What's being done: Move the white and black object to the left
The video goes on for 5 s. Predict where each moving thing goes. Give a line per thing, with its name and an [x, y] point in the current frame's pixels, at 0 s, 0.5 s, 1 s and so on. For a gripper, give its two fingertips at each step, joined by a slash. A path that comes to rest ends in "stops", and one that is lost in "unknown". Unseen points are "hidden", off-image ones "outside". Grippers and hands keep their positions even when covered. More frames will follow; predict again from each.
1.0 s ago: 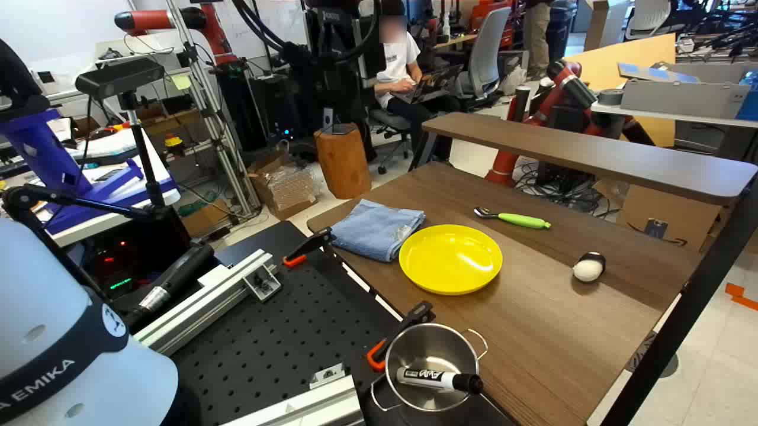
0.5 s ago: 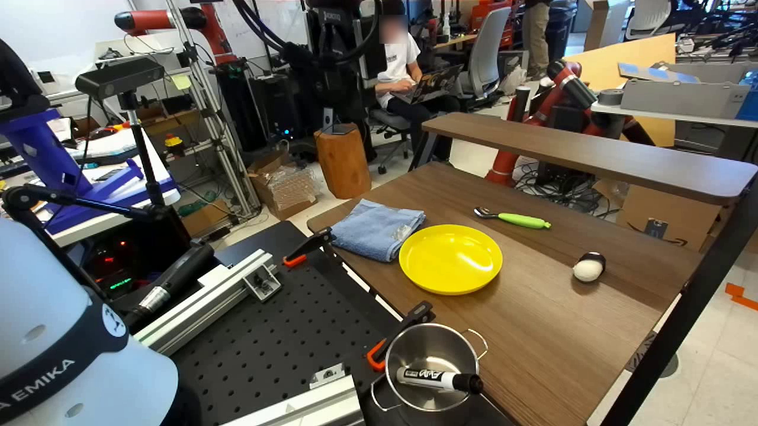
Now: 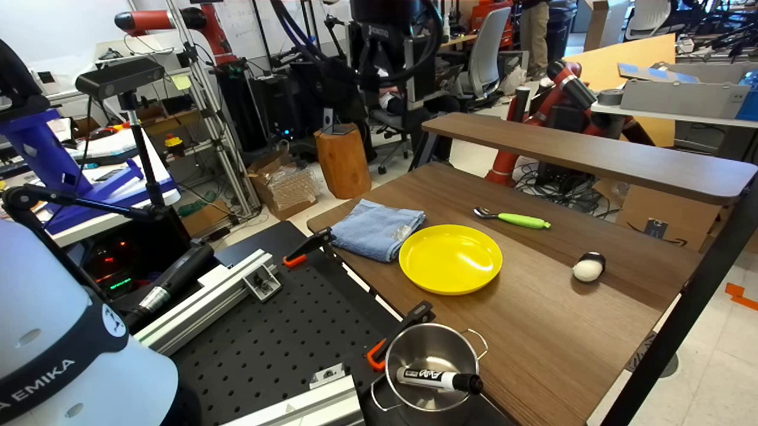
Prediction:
white and black plush toy: [589, 267] [589, 267] [589, 267] [589, 267] [589, 267] [588, 263] [586, 254] [590, 231] [546, 162] [462, 147] [436, 146]
gripper: [412, 126]/[375, 106] [498, 149]/[452, 122] [597, 196]/[545, 161] [600, 245]/[560, 208] [612, 267]/[578, 229] [600, 279]/[577, 250] [591, 269]/[584, 259] [601, 240]/[594, 233] [555, 169]/[549, 163] [467, 149]/[462, 145] [441, 148]/[437, 145]

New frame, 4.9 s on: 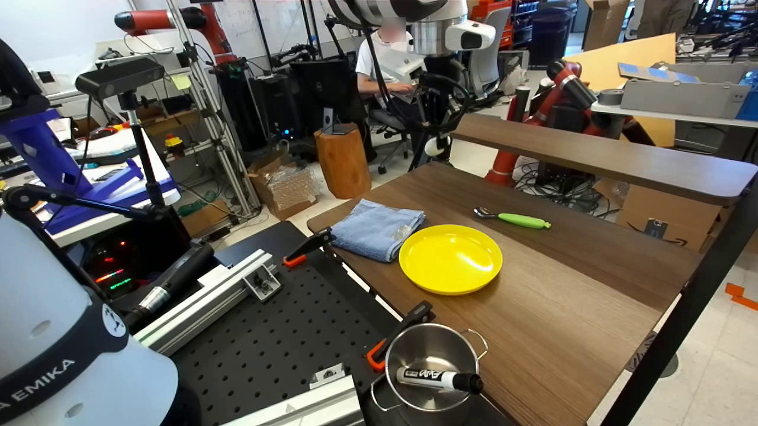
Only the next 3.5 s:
white and black plush toy: [437, 146] [432, 152] [431, 167] [437, 177] [440, 182] stops
gripper: [443, 147]/[438, 144] [437, 153]/[432, 151] [436, 168]/[431, 166] [441, 179]/[437, 177] [447, 179]/[432, 172] [451, 175]/[430, 166] [450, 152]/[428, 144] [443, 151]/[421, 142]

